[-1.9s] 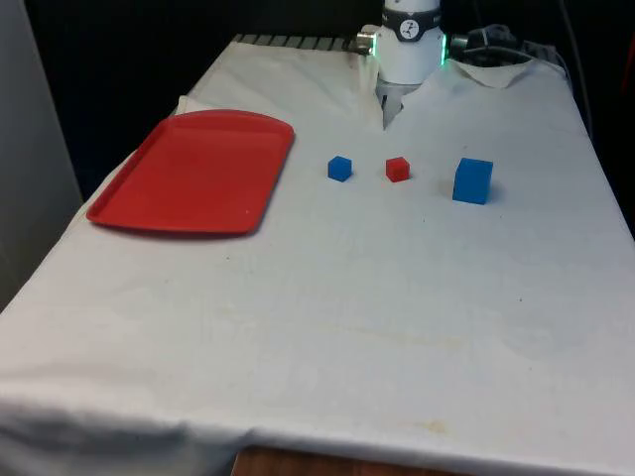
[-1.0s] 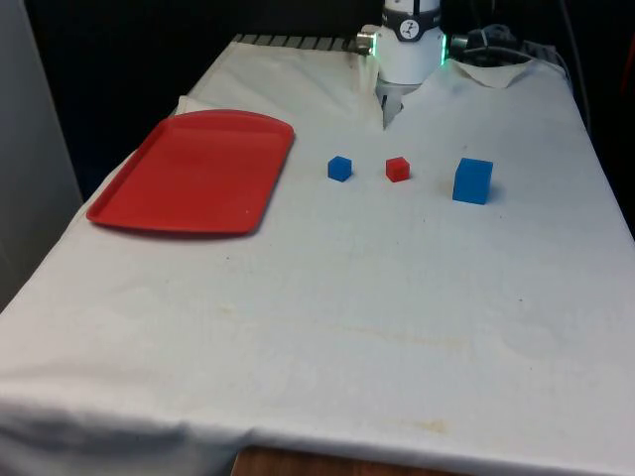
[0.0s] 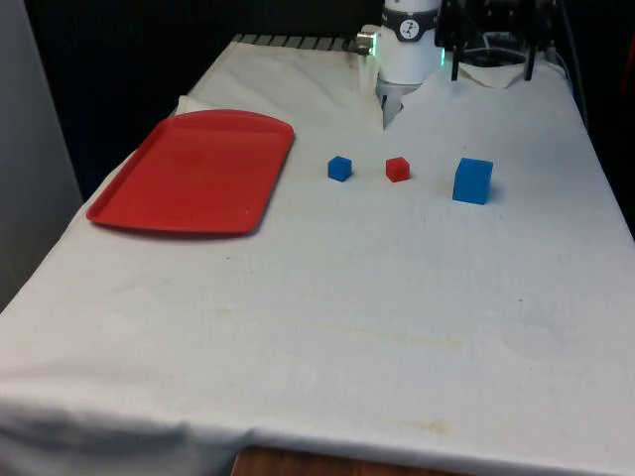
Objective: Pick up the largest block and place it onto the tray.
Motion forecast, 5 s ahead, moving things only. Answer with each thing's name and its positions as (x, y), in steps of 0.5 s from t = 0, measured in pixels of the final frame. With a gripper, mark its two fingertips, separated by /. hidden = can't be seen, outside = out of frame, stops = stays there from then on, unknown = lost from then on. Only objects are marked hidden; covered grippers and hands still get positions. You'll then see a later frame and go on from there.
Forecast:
large blue block: (472, 180) (472, 180) (472, 180) (472, 180) (472, 180) (470, 180) (469, 174) (471, 156) (467, 136) (443, 128) (406, 129)
black robot gripper: (453, 80)/(527, 80) (454, 103)/(524, 106) (456, 129)/(523, 133) (443, 156)/(508, 164) (440, 175)/(499, 184) (443, 187)/(491, 195) (448, 185)/(486, 191) (449, 167)/(489, 173) (445, 147)/(486, 154) (420, 139)/(460, 146) (384, 138)/(422, 146)

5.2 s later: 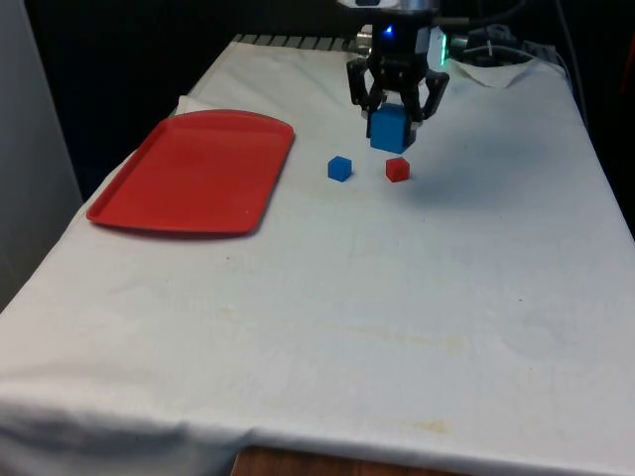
large blue block: (391, 129) (357, 121) (329, 107) (296, 103) (265, 111) (240, 125) (224, 140) (208, 158) (204, 164) stops
black robot gripper: (369, 138)/(406, 147) (335, 130)/(371, 139) (306, 115)/(341, 124) (275, 110)/(308, 119) (245, 117)/(276, 128) (220, 130)/(252, 141) (203, 145)/(235, 157) (186, 158)/(220, 172) (172, 150)/(218, 166) (166, 138)/(213, 155) (161, 125)/(210, 143)

